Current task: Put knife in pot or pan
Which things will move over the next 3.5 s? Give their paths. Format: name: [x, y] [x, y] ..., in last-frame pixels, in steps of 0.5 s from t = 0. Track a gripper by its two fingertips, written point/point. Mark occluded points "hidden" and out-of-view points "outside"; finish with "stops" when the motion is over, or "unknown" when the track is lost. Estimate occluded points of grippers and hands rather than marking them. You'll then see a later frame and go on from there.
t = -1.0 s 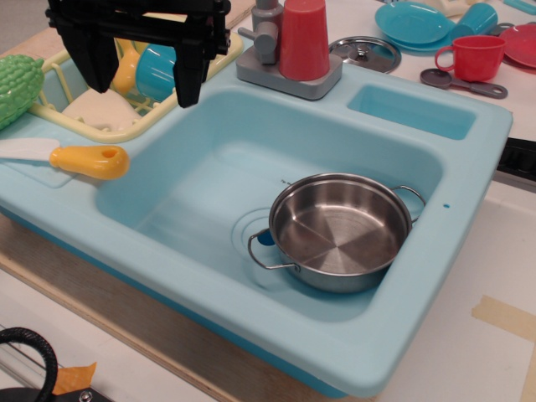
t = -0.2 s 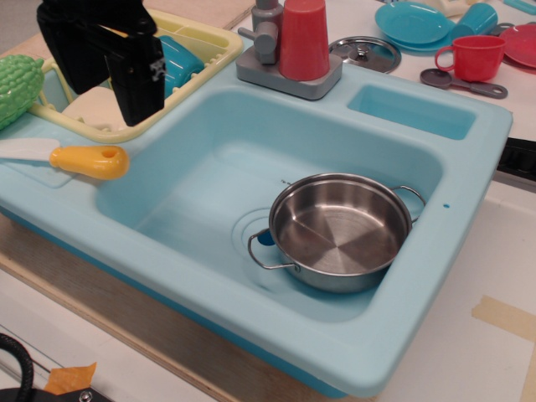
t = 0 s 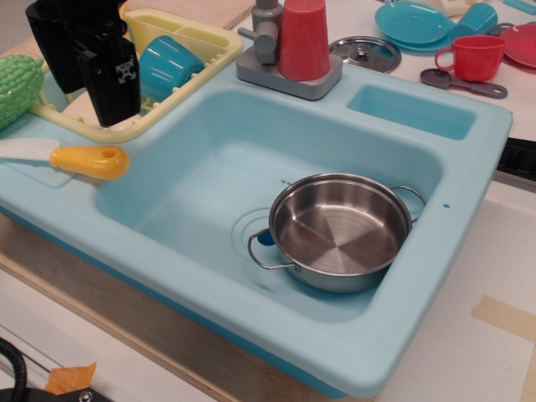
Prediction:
toy knife with yellow handle: [52, 156] [52, 156] [52, 156] [48, 163] [54, 163] [130, 132] [223, 137] [269, 176]
black robot gripper: [74, 90]/[120, 121] [68, 114]/[104, 148] [69, 140]/[98, 173] [81, 153]/[102, 175] [88, 151]/[106, 168] [173, 116]/[196, 131] [263, 117]/[299, 137] [305, 156]/[345, 175]

